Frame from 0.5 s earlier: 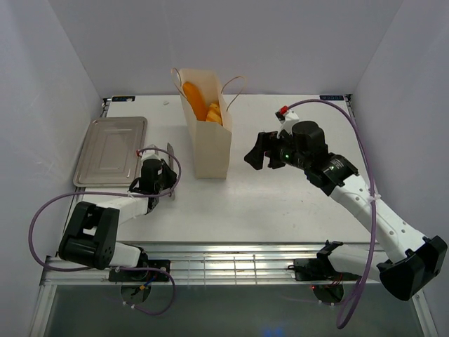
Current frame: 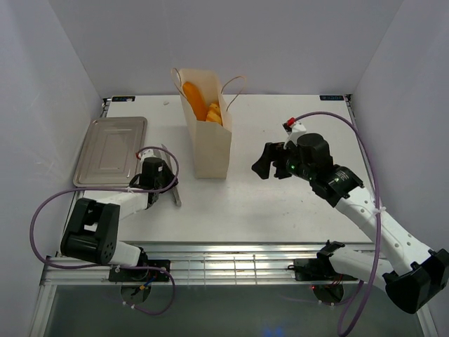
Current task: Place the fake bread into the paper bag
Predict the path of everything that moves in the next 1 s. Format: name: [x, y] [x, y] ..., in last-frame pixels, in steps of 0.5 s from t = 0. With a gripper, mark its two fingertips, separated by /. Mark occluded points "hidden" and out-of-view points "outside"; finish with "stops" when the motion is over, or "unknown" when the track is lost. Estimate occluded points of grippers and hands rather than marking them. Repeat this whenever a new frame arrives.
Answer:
robot's left gripper: [168, 182]/[176, 178] [162, 180]/[180, 171] [162, 174]/[178, 164]
robot's right gripper: [253, 166]/[272, 163] [255, 173]/[274, 171] [260, 183]/[280, 183]

